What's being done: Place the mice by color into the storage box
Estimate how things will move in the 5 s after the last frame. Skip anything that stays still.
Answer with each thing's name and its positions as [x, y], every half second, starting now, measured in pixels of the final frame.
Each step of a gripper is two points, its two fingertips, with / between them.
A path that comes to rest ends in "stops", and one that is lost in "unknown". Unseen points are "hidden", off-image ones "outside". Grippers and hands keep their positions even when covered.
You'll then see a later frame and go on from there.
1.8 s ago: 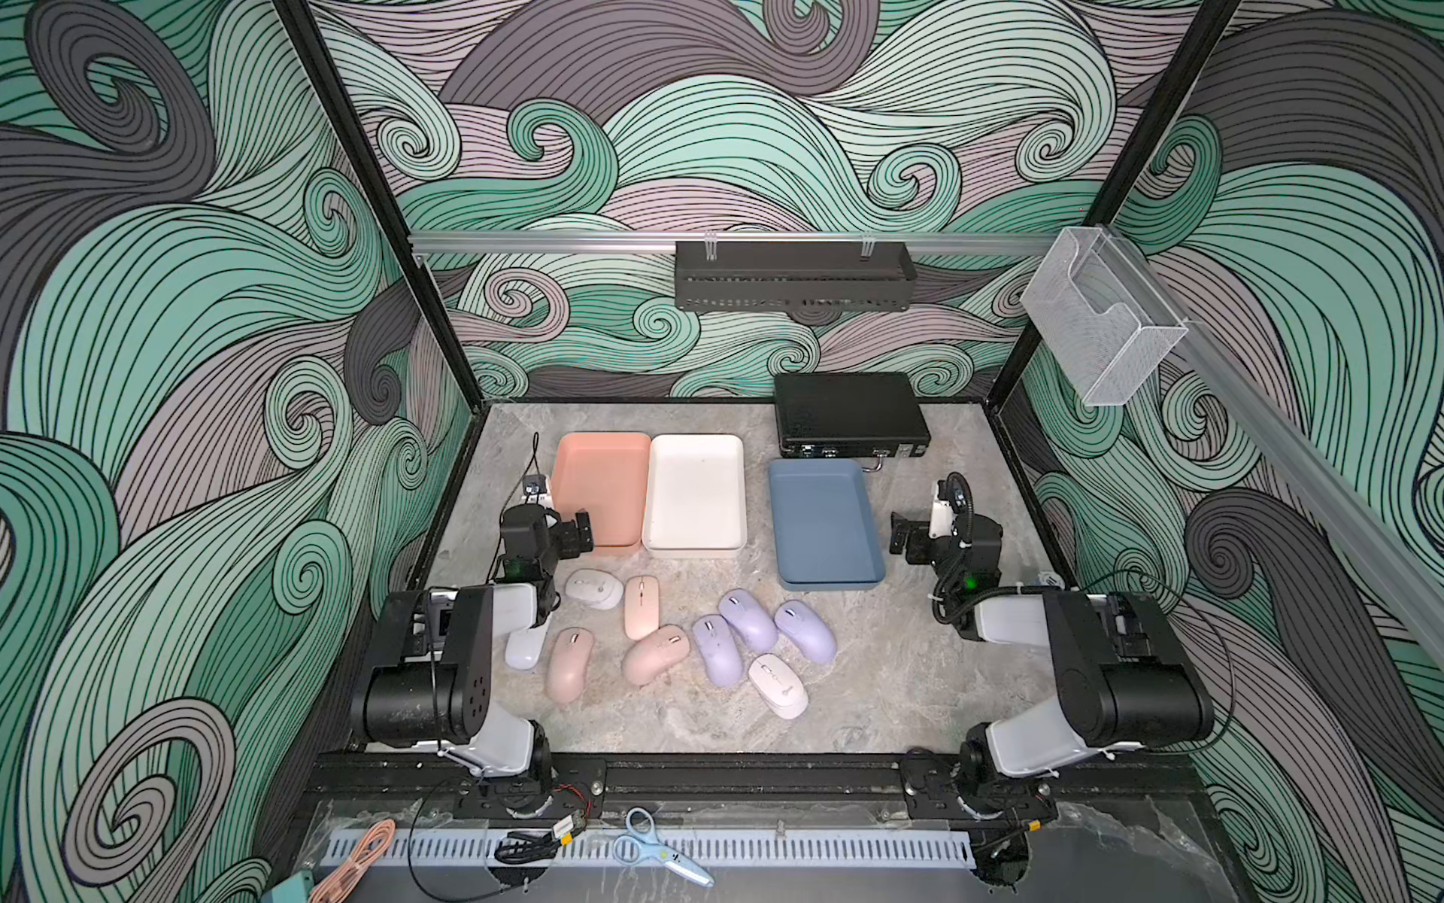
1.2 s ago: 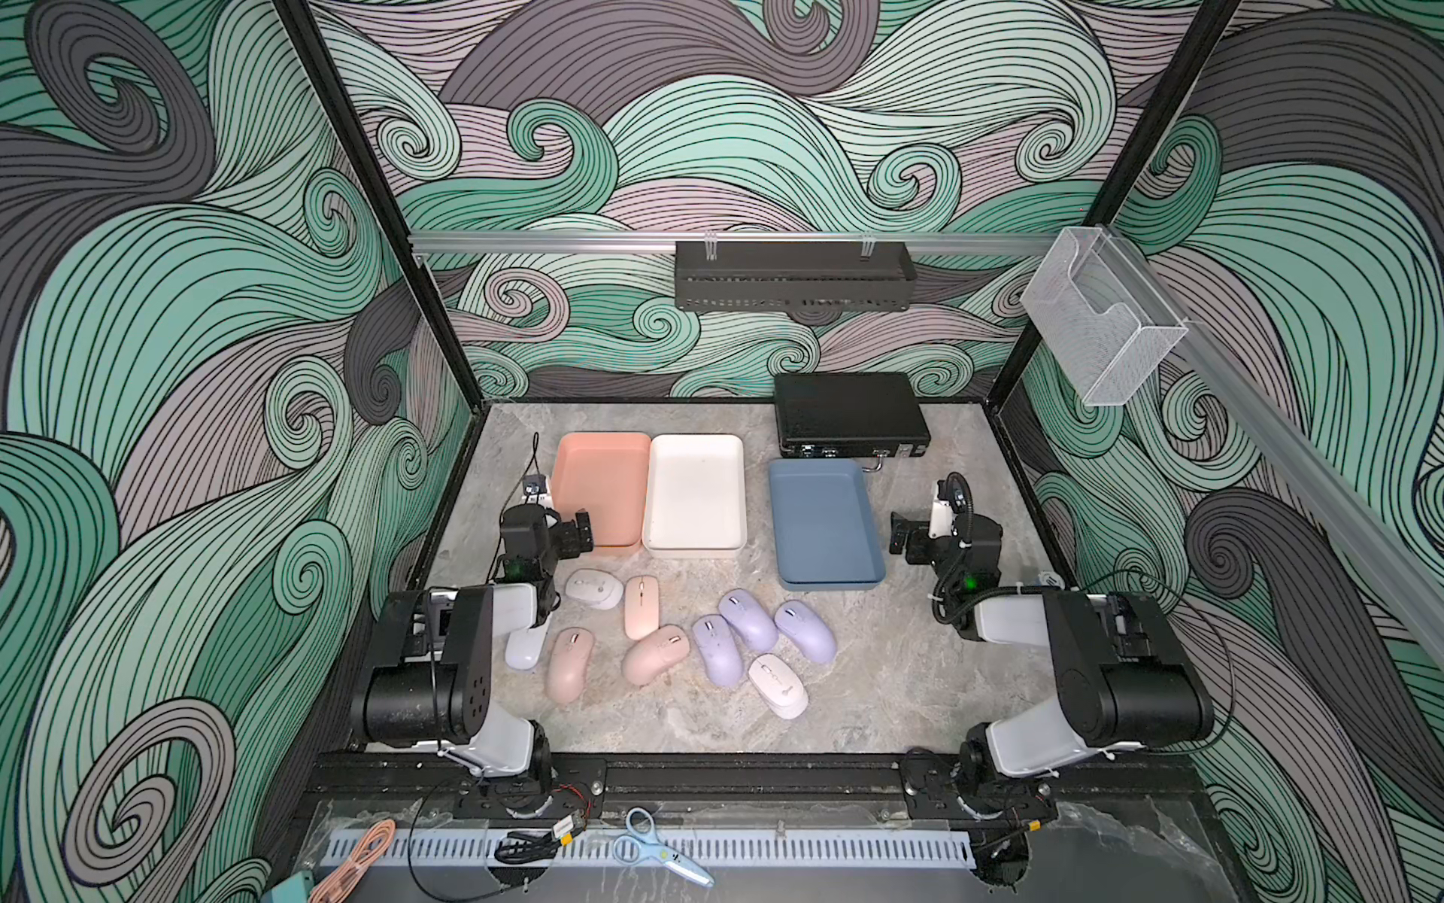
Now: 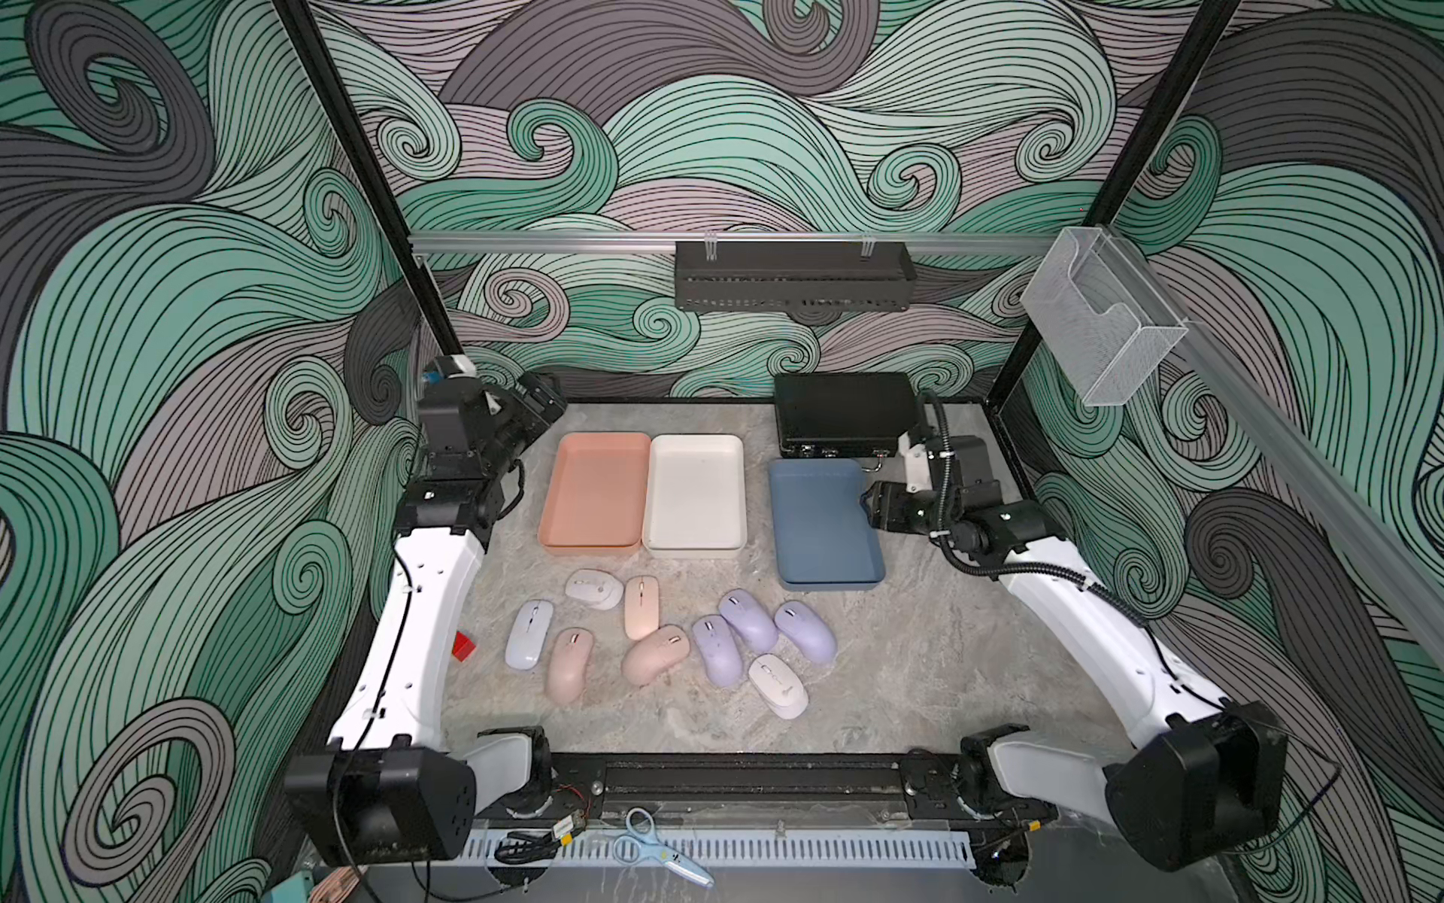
purple mouse: [805, 630] [805, 630] [805, 630] [805, 630] [805, 630] [808, 632] [809, 637] [813, 634] [823, 581] [824, 522] [813, 508]
robot's left gripper: [515, 415]/[554, 377] [644, 485]/[687, 464] [671, 493]/[712, 471] [674, 483]/[712, 461] [668, 495]/[706, 469] [667, 507]/[706, 480] [672, 513]/[711, 485] [662, 514]/[699, 484] [649, 504]/[688, 474] [627, 491]/[668, 462] [626, 493]/[665, 462]
robot's right gripper: [865, 498]/[901, 502] [825, 612]/[850, 604] [810, 642]/[842, 625] [796, 643]/[830, 622] [790, 642]/[823, 619] [787, 643]/[819, 623] [791, 643]/[818, 627] [796, 641]/[824, 624] [808, 584]/[840, 572] [813, 509]/[845, 506] [785, 512]/[814, 511]

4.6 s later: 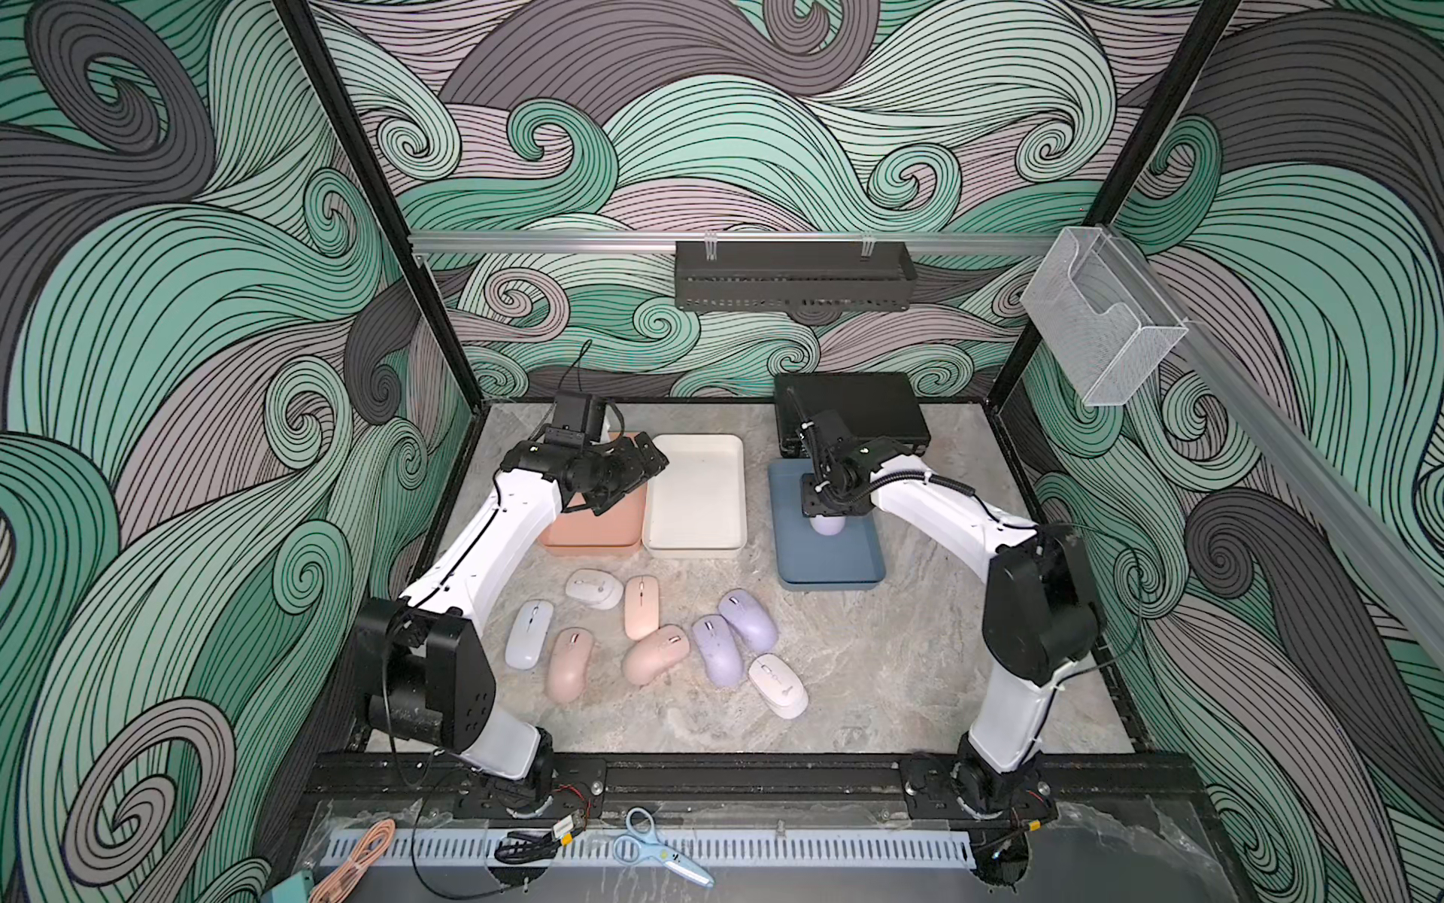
purple mouse: [824, 508] [809, 508] [795, 508] stops
robot's left gripper: [625, 491]/[666, 462] [626, 493]/[664, 461] [630, 496]/[666, 463] [633, 495]/[668, 463] [634, 494]/[669, 462] [635, 494]/[670, 462] [637, 494]/[671, 462] [638, 495]/[673, 463] [640, 495]/[674, 463] [665, 499]/[709, 477] [667, 495]/[717, 482]
robot's right gripper: [809, 503]/[840, 502] [781, 512]/[809, 511] [777, 509]/[805, 508] [775, 508]/[803, 506] [775, 508]/[805, 506] [780, 490]/[812, 488] [817, 511]/[843, 509] [812, 520]/[838, 517] [809, 517]/[837, 514] [824, 495]/[858, 491] [858, 541]/[896, 538]

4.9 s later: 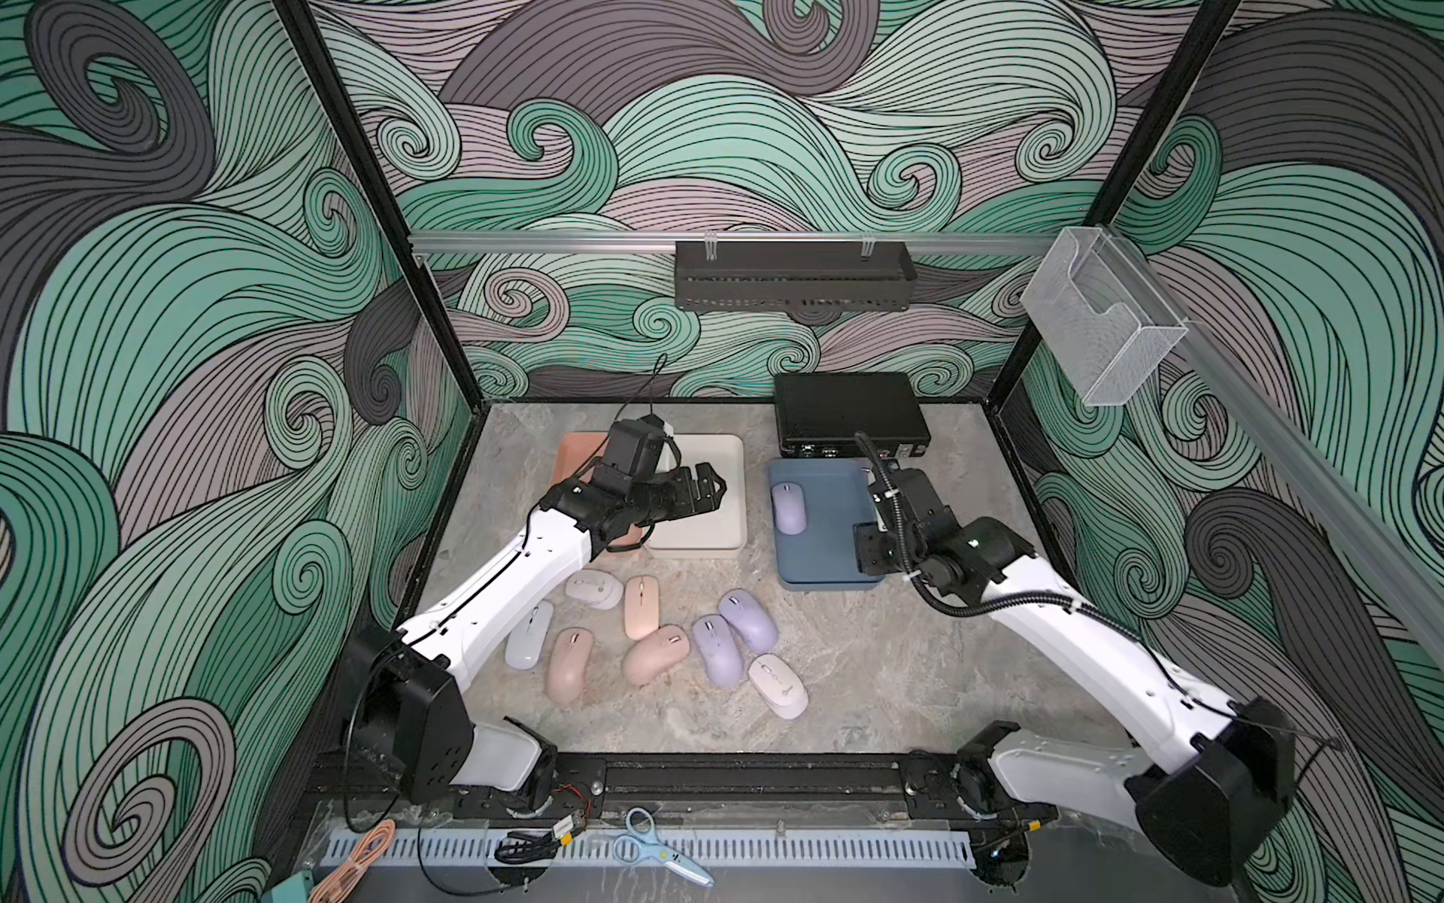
purple mouse: [747, 619] [747, 619] [747, 619] [747, 619] [747, 619] [751, 619] [754, 620] [757, 621] [759, 590] [786, 550] [832, 521]
robot's left gripper: [673, 498]/[723, 486] [658, 491]/[706, 472] [591, 485]/[625, 446] [594, 490]/[621, 447] [606, 494]/[631, 451] [606, 491]/[631, 449] [610, 489]/[634, 447] [612, 489]/[635, 447] [614, 488]/[636, 446] [624, 488]/[648, 447] [671, 497]/[702, 464]
robot's right gripper: [855, 542]/[892, 537] [857, 557]/[892, 555] [801, 587]/[829, 576] [763, 622]/[793, 600] [744, 640]/[773, 613] [743, 638]/[772, 611] [740, 634]/[768, 609] [743, 631]/[767, 609] [742, 599]/[767, 580] [772, 556]/[801, 541] [828, 519]/[860, 512]

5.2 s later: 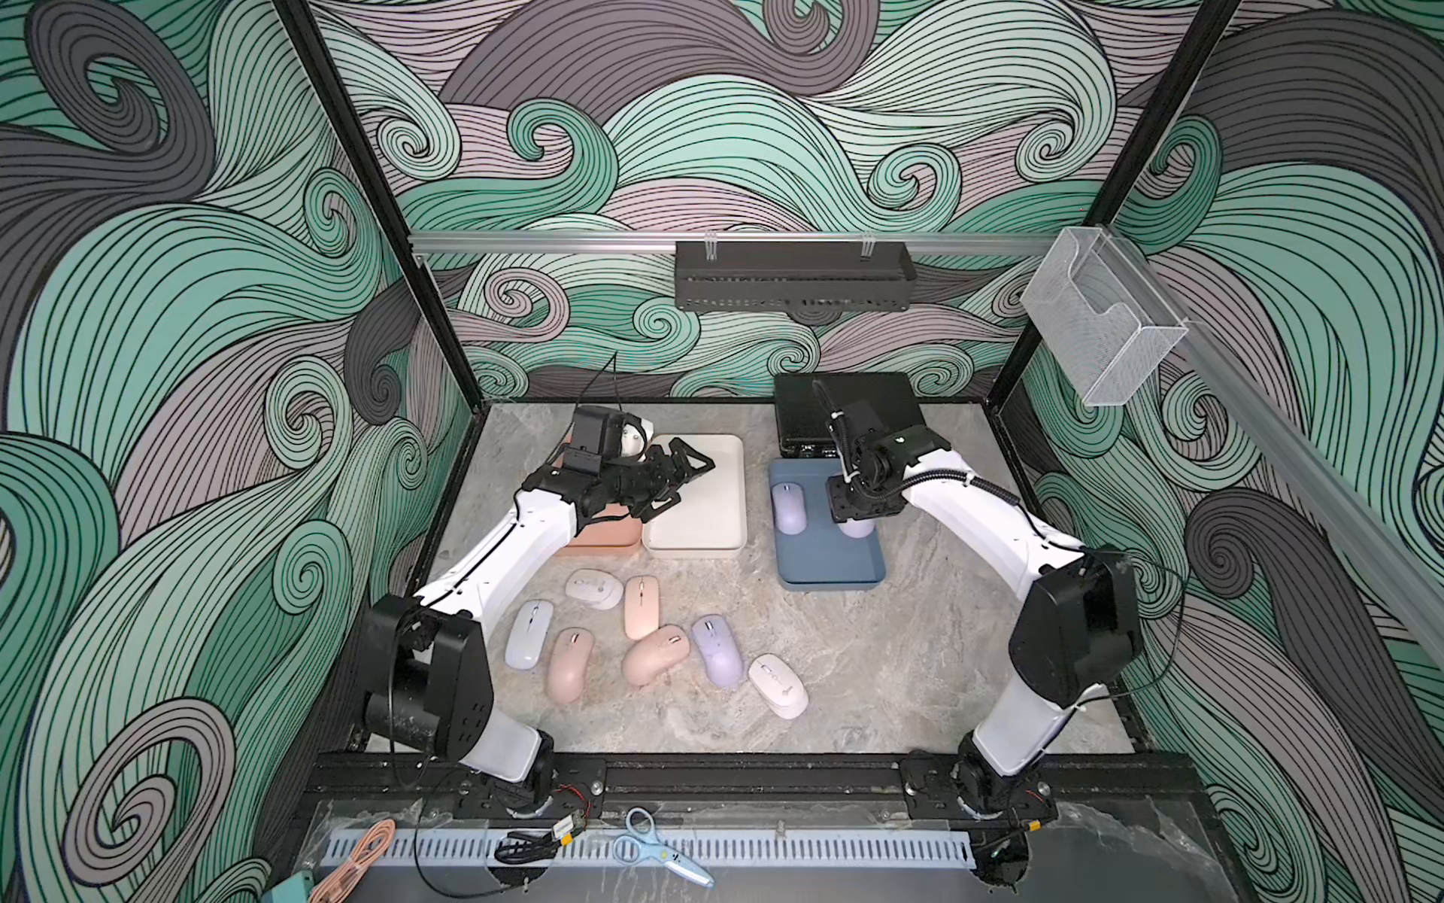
robot's left gripper: [680, 495]/[711, 465] [675, 489]/[708, 461] [674, 490]/[708, 462] [674, 491]/[707, 463] [673, 491]/[706, 464] [673, 491]/[706, 463] [677, 495]/[709, 466] [677, 495]/[709, 466] [676, 496]/[707, 467] [607, 485]/[640, 449] [584, 480]/[612, 439]
robot's right gripper: [837, 511]/[869, 506] [814, 513]/[843, 510] [817, 505]/[845, 504] [811, 509]/[839, 507] [809, 512]/[839, 510] [816, 492]/[847, 490] [837, 526]/[863, 523] [836, 526]/[863, 522] [843, 516]/[871, 512] [805, 567]/[838, 555] [763, 587]/[795, 571]

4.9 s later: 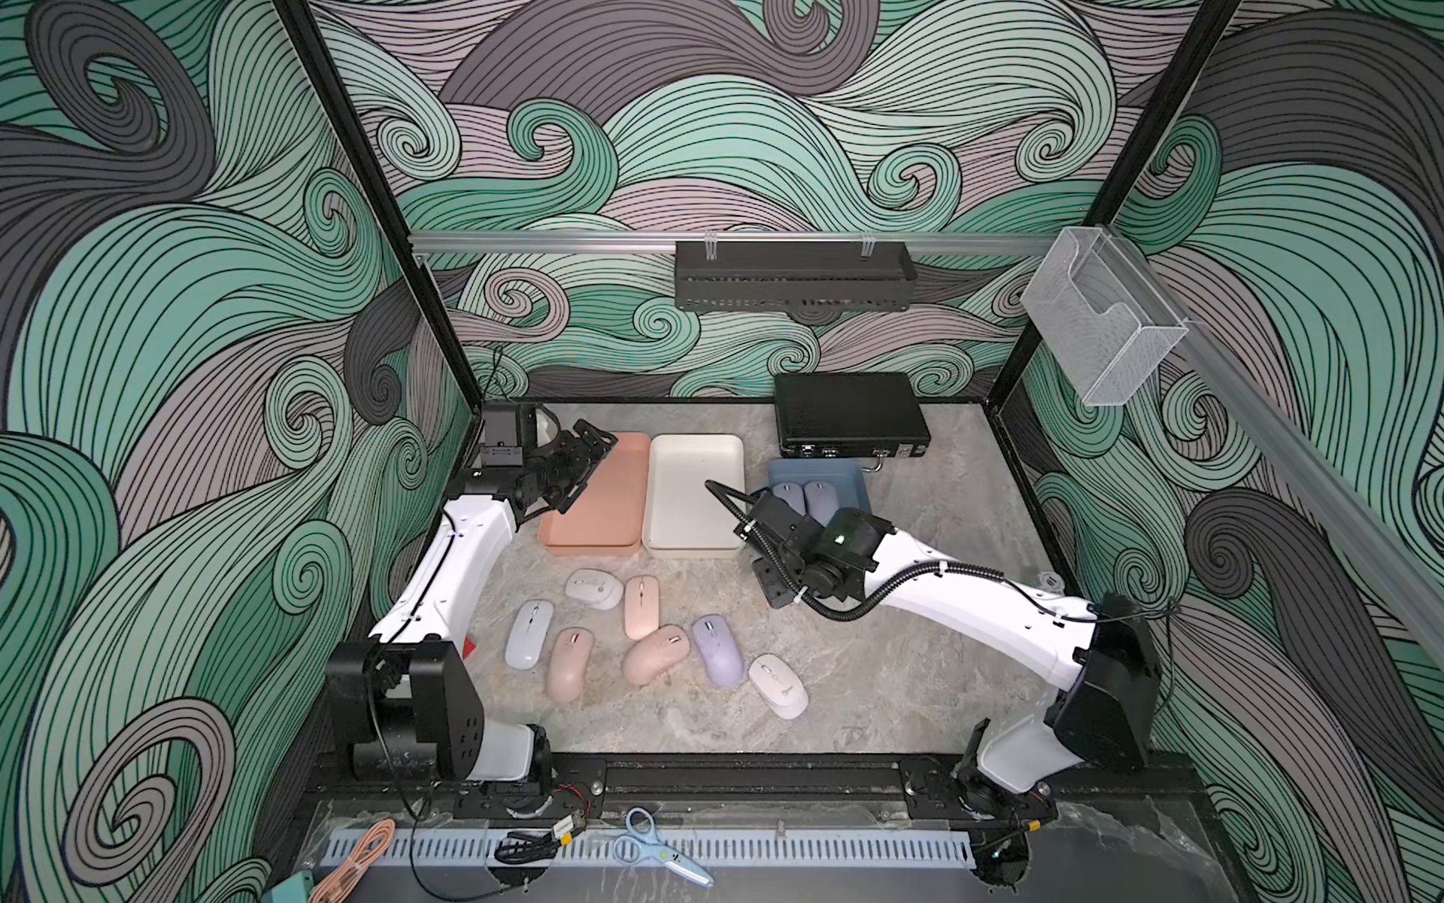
purple mouse: [718, 650] [718, 650] hidden hidden hidden [797, 537] [801, 546] stops
robot's left gripper: [586, 480]/[615, 440] [588, 480]/[614, 439] [588, 482]/[614, 442] [588, 482]/[615, 442] [589, 482]/[615, 442] [615, 485]/[640, 447] [667, 502]/[696, 469] stops
robot's right gripper: [768, 579]/[800, 564] [734, 629]/[771, 607] [699, 677]/[738, 649] [701, 662]/[730, 645] [703, 645]/[733, 628] [767, 542]/[798, 534] [791, 548]/[821, 544] [787, 564]/[815, 559] [783, 561]/[813, 556] [780, 562]/[813, 558] [784, 542]/[820, 538]

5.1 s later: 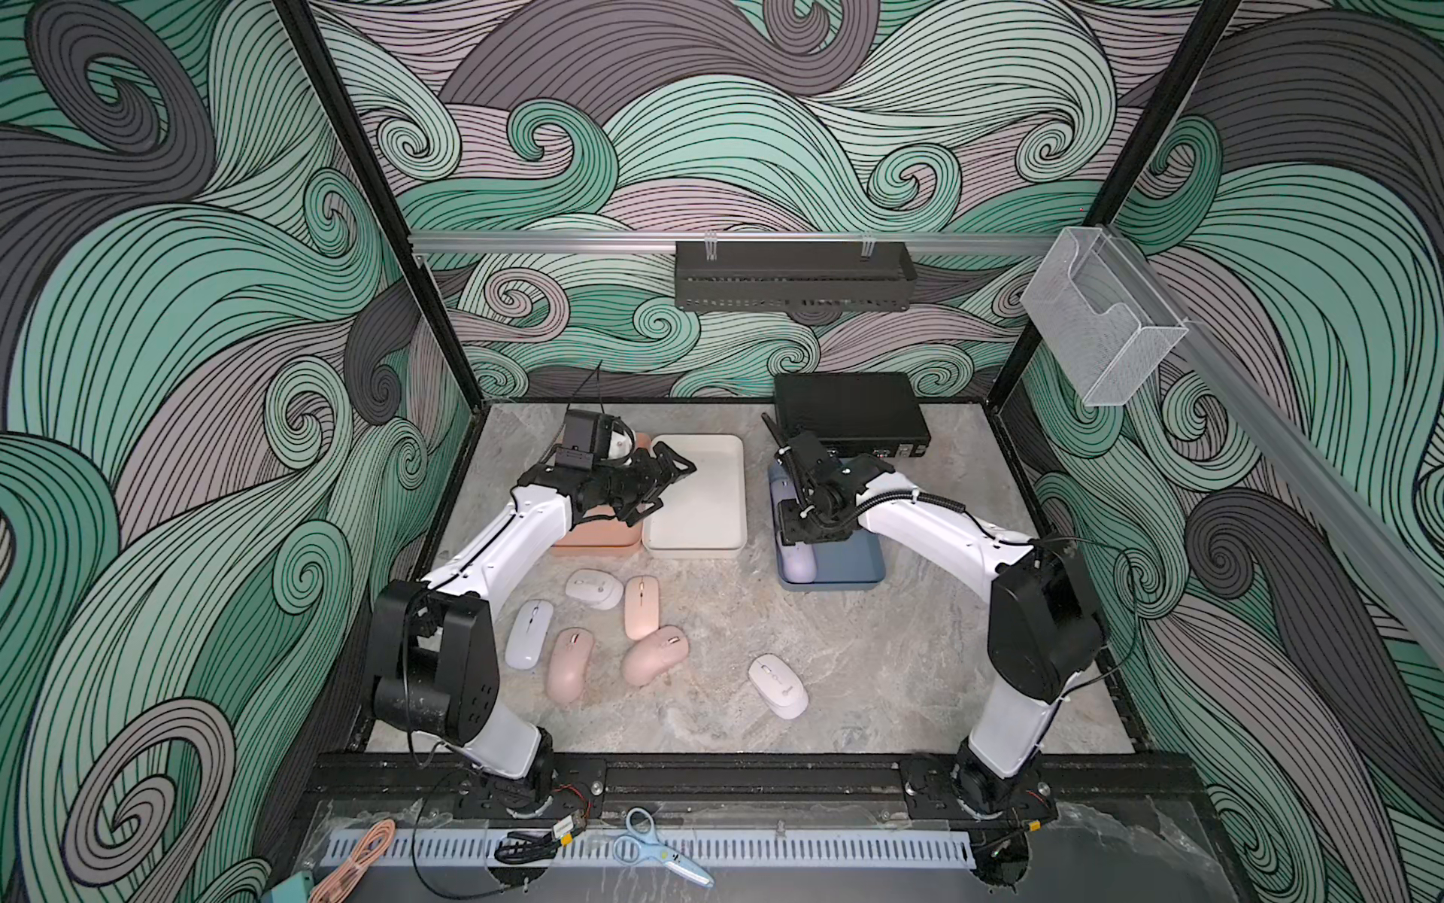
white tray: [695, 494] [695, 494] [699, 497] [711, 512] [715, 537] stops
robot's left gripper: [662, 500]/[692, 468] [611, 488]/[643, 454] [605, 484]/[634, 449] [605, 482]/[633, 445] [607, 481]/[634, 445] [607, 482]/[634, 445] [613, 484]/[641, 449] [491, 479]/[528, 435] [471, 492]/[500, 445] [480, 488]/[507, 441] [524, 482]/[550, 438]
robot's right gripper: [784, 533]/[817, 530] [729, 517]/[757, 514] [745, 526]/[751, 526] [762, 538]/[764, 538] [768, 570]/[774, 569] [755, 567]/[782, 559] [759, 664]/[796, 634] [642, 626]/[683, 597] [631, 642]/[668, 609] [685, 661]/[722, 626] [679, 674]/[725, 641]

